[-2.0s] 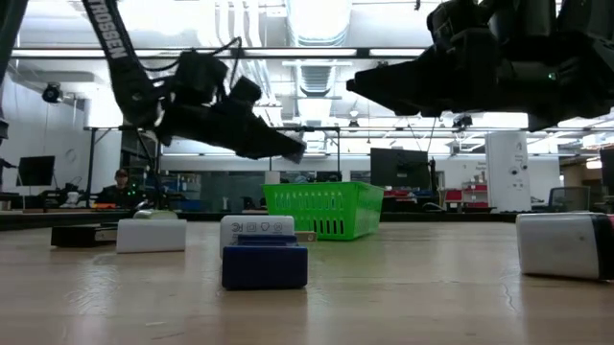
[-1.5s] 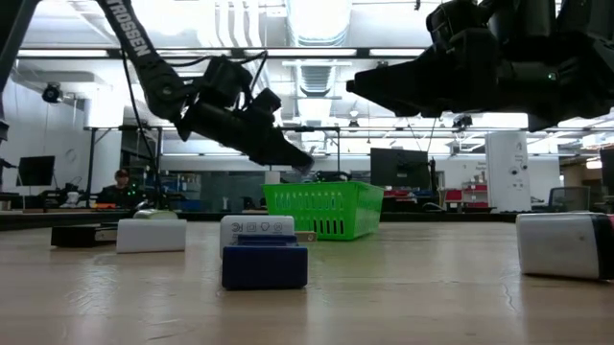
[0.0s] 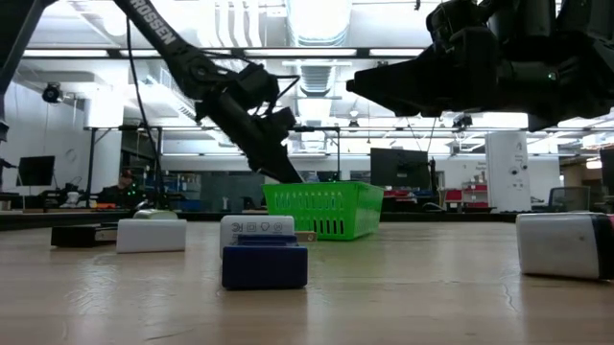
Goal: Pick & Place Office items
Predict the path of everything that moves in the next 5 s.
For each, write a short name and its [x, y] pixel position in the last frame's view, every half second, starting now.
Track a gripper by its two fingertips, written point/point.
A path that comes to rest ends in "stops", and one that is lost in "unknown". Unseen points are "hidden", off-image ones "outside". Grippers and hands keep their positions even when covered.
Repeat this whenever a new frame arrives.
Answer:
robot's left gripper: [298, 186]/[300, 185] [298, 173]/[299, 172] [295, 182]/[296, 182] [297, 195]/[298, 195] [296, 205]/[298, 205] [300, 200]/[301, 200] [312, 180]/[312, 180] [304, 141]/[302, 139] [253, 88]/[247, 83] [198, 92]/[185, 84] [187, 95]/[171, 88]
robot's right gripper: [354, 79]/[347, 87] [352, 81]/[347, 88] [352, 81]/[347, 89] [352, 82]/[347, 89] [351, 83]/[347, 90] [351, 84]/[347, 91] [351, 85]/[347, 92] [352, 87]/[347, 93] [352, 87]/[347, 94] [354, 84]/[348, 93] [371, 93]/[356, 105]

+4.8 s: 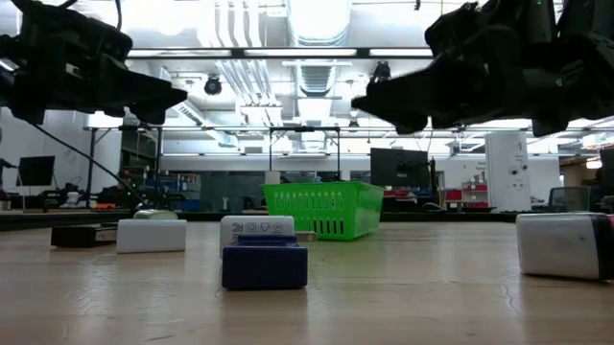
white power adapter: [259, 237] [259, 237] [259, 237] [259, 237] [259, 237] [260, 237] [261, 237] [261, 237] [261, 237] [261, 237] [240, 236]
robot's left gripper: [187, 95]/[171, 88] [187, 96]/[171, 89] [187, 97]/[171, 89] [187, 97]/[171, 89] [187, 99]/[171, 92] [187, 104]/[172, 97] stops
robot's right gripper: [366, 93]/[353, 105] [374, 87]/[358, 100] [372, 86]/[357, 100] [334, 94]/[318, 109] [292, 169]/[280, 175] [261, 215]/[249, 218] [265, 214]/[253, 220] [265, 220]/[254, 223] [276, 227]/[263, 229] [269, 224]/[259, 225] [255, 216]/[249, 214]

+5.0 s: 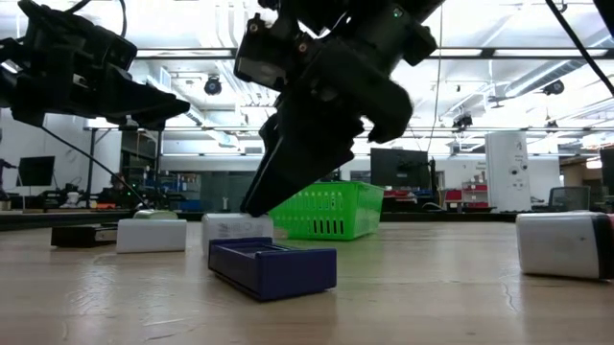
white power adapter: [240, 236] [240, 226] [240, 228] [240, 228] [241, 228] [197, 183] [137, 106] [135, 19] [210, 44] [273, 79] [285, 111]
robot's left gripper: [189, 107]/[175, 100] [189, 107]/[175, 100] [189, 107]/[175, 100] [190, 107]/[175, 100] [190, 111]/[176, 105] [190, 111]/[177, 105] [190, 113]/[176, 107] [189, 117]/[175, 111] [189, 117]/[175, 111] [194, 106]/[183, 99] [204, 102]/[199, 95]
robot's right gripper: [255, 216]/[249, 214] [259, 223]/[253, 218] [256, 210]/[243, 207] [241, 239]/[230, 234] [233, 241]/[229, 238] [215, 218]/[211, 214] [94, 78]/[98, 84] outside [208, 42]/[200, 49] [270, 74]/[267, 78] [274, 108]/[278, 110]

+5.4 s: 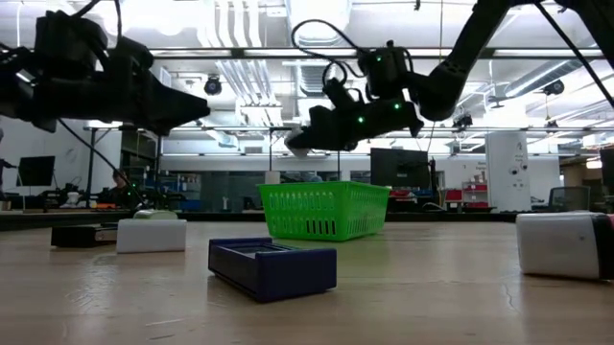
white power adapter: [298, 143] [304, 159] [312, 173] [309, 182] [306, 191] hidden hidden hidden hidden hidden hidden
robot's right gripper: [289, 143]/[294, 144] [293, 160]/[298, 161] [302, 171]/[307, 172] [306, 175]/[310, 177] [300, 176]/[303, 178] [298, 197]/[301, 199] [297, 199]/[301, 202] [293, 194]/[300, 197] [273, 153]/[278, 154] [237, 100]/[234, 106] [278, 35]/[267, 51]

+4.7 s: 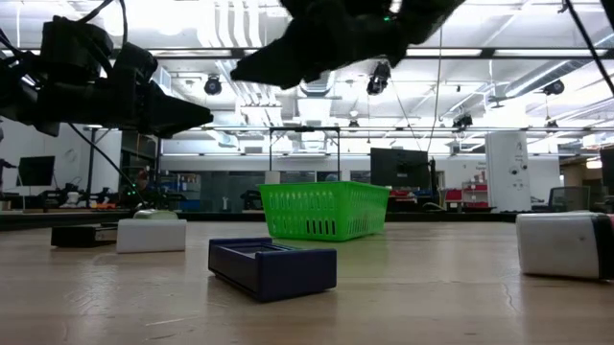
robot's left gripper: [214, 118]/[210, 114] [214, 119]/[210, 115] [214, 120]/[210, 115] [214, 119]/[209, 114] [208, 102]/[189, 95] [200, 77]/[166, 69] [235, 178]/[177, 176] [246, 174]/[148, 175] [286, 223]/[177, 242] [308, 246]/[193, 271] [309, 265]/[195, 291]
robot's right gripper: [238, 62]/[233, 72] [305, 42]/[298, 56] [327, 77]/[325, 86] [327, 77]/[325, 87] [352, 99]/[348, 104] [356, 119]/[354, 120] [368, 146]/[368, 142] [407, 137]/[405, 138] [409, 128]/[407, 131] [401, 136]/[400, 137] [402, 135]/[401, 136]

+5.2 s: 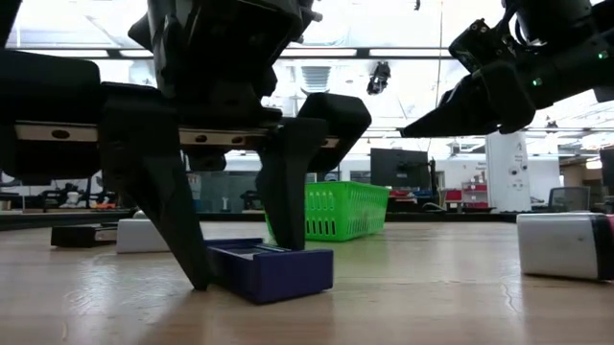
dark blue rectangular stamp: [265, 268] [269, 267] [274, 265] [278, 264] [289, 244] [310, 166] [306, 56] [308, 72] [311, 88] [326, 143] [323, 174]
robot's left gripper: [295, 270]/[210, 289] [291, 271]/[238, 285] [291, 267]/[239, 280] [289, 263]/[238, 276] [301, 244]/[257, 256] [321, 165]/[283, 173] [307, 54]/[291, 50] [313, 79]/[308, 76] [313, 81]/[312, 78] [327, 151]/[328, 148] [325, 183]/[325, 182]

